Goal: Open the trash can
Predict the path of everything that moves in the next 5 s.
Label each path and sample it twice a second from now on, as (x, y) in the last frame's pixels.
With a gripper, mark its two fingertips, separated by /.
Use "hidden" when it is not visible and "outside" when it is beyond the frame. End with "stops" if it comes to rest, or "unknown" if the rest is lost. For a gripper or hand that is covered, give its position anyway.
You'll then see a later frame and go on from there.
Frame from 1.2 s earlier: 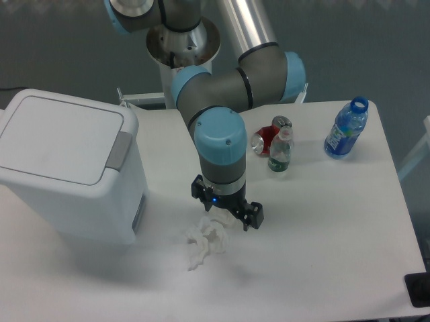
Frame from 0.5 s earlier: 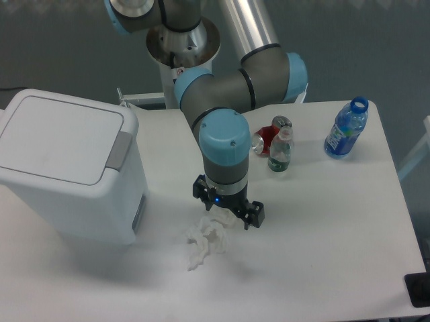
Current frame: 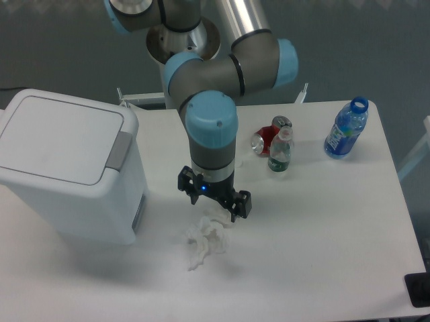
white trash can: (74, 164) (74, 164) (74, 164) (74, 164) (74, 164) (74, 164) (74, 164) (74, 164) (74, 164) (72, 160) (70, 156)
gripper: (235, 217)/(199, 200) (206, 204)/(187, 197) (180, 184)/(178, 184) (154, 158)/(152, 157) (132, 149)/(131, 148) (126, 149)/(125, 149) (125, 152)/(124, 152) (126, 153)/(125, 152) (126, 155)/(125, 154) (126, 155)/(125, 155) (144, 158)/(130, 152)

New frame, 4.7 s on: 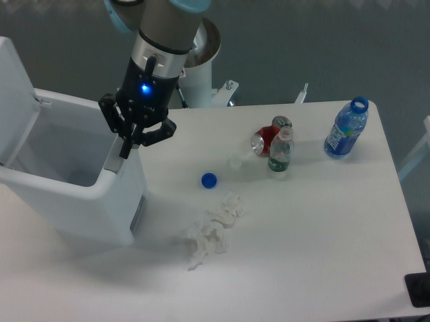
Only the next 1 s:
gripper: (126, 155)/(125, 154) (169, 164)/(140, 154) (256, 176)/(208, 166)

